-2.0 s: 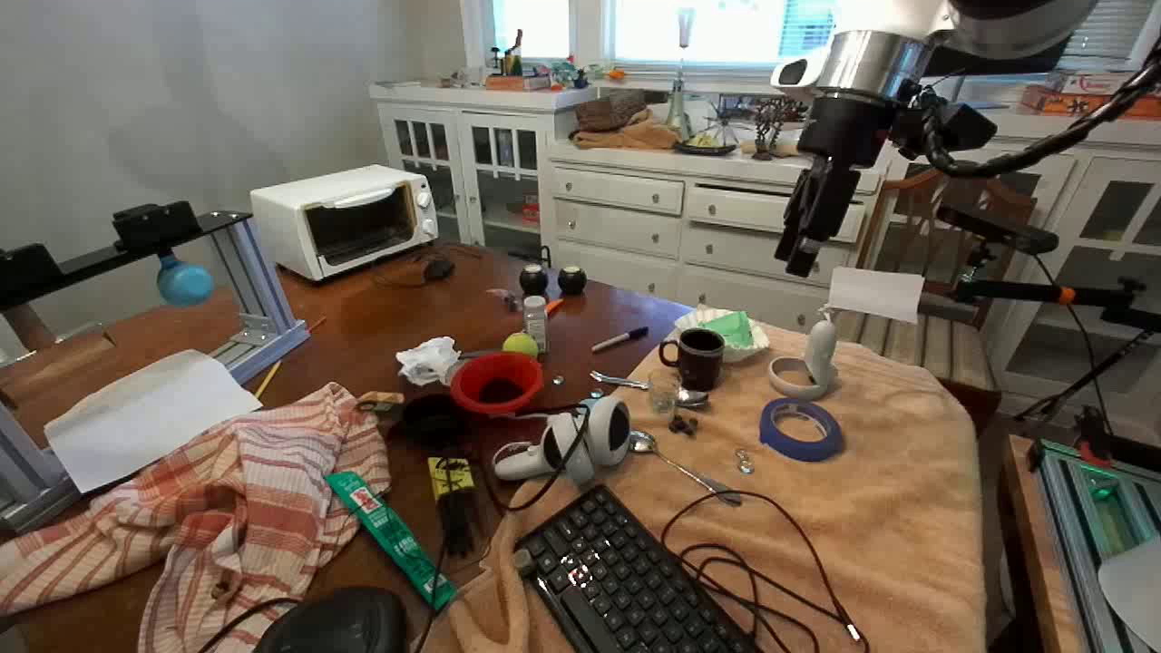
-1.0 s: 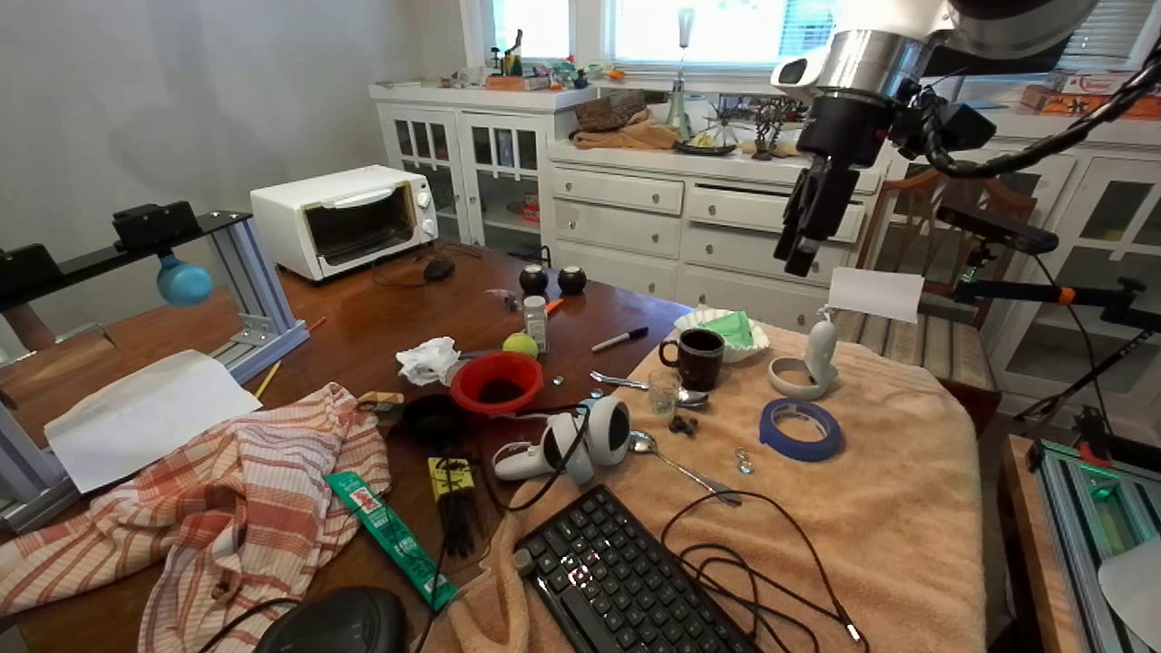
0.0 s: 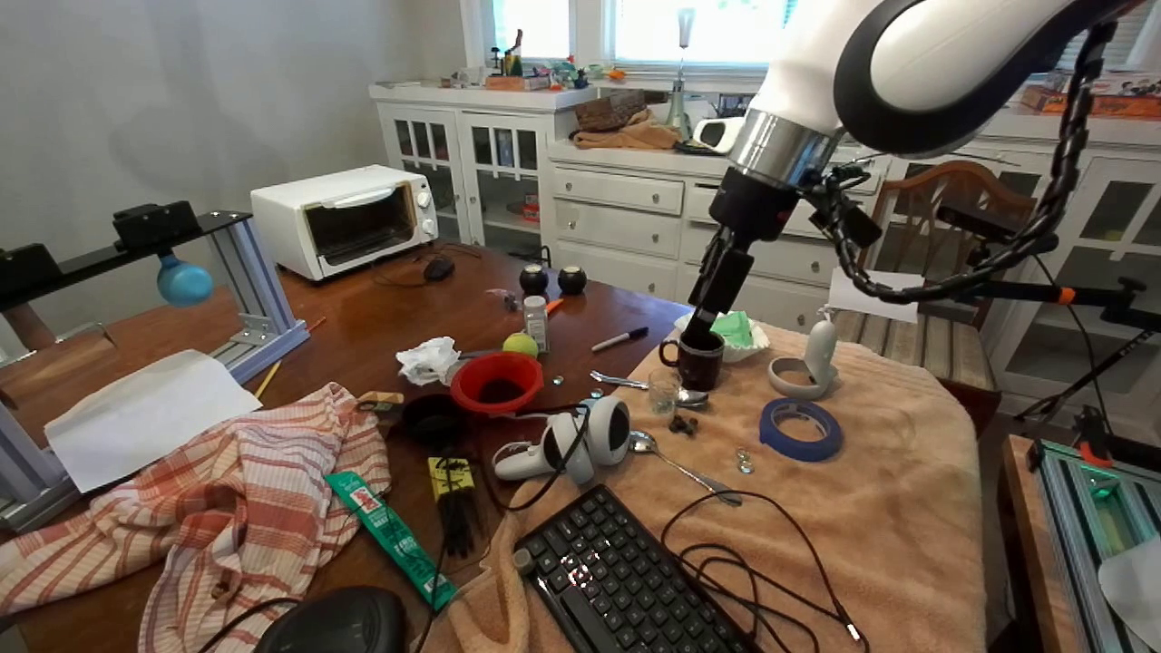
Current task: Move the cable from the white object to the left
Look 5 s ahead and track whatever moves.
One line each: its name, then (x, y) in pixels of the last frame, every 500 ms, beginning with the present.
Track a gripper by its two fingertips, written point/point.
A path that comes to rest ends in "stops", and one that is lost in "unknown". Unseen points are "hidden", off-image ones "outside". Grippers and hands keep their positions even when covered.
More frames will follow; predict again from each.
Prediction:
gripper: (696, 306)/(695, 336) (655, 323)/(678, 362) (649, 329)/(681, 369) (643, 341)/(681, 381) (610, 379)/(670, 417) (560, 410)/(627, 440) (545, 427)/(611, 453) (541, 430)/(608, 456) (532, 445)/(593, 468) (537, 464)/(566, 476) (543, 468)/(549, 471)

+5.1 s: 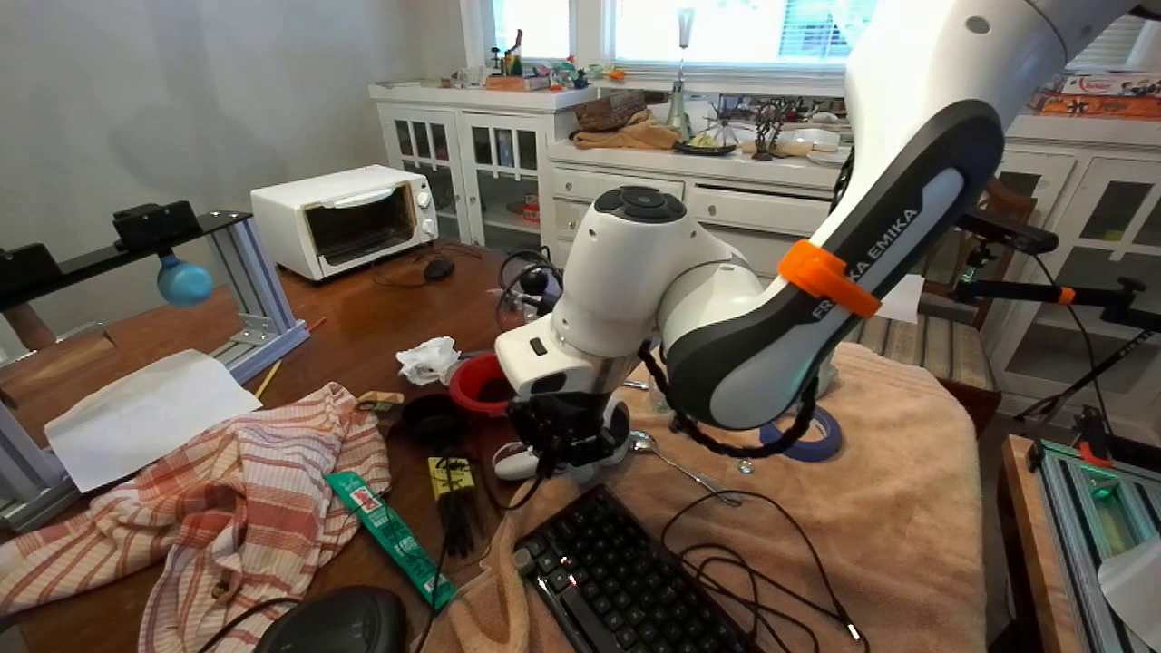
black cable: (501, 490) (485, 490) (468, 500) (451, 511) (444, 527) (460, 555) (462, 574) (459, 576) (455, 579) (454, 581) (463, 578)
gripper: (542, 468)/(547, 470) (518, 459)/(523, 462) (472, 461)/(478, 464) (429, 484)/(437, 488) (440, 553)/(447, 557) (491, 621)/(499, 623) (521, 646)/(529, 648) outside outside outside (488, 651)/outside

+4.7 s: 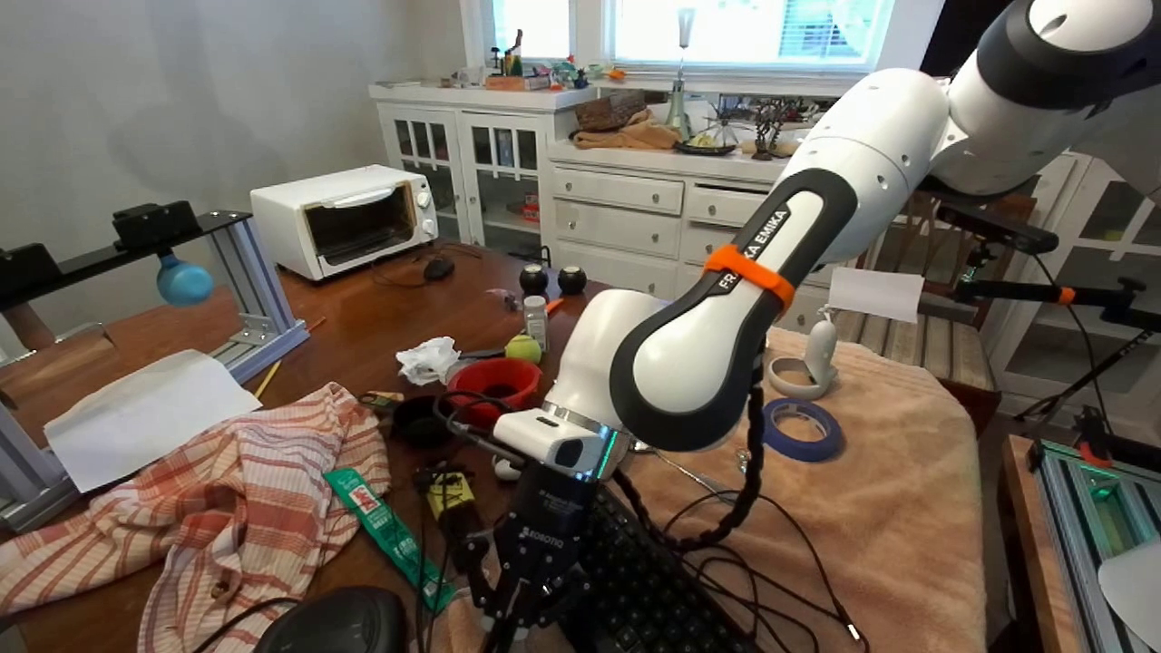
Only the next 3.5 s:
black cable: (455, 582) (471, 574) (478, 565) stops
gripper: outside (473, 641)/outside (449, 572)/(537, 598) (469, 470)/(550, 501) (488, 372)/(560, 407) (512, 368)/(581, 383) (572, 366)/(640, 352) (638, 350)/(693, 308)

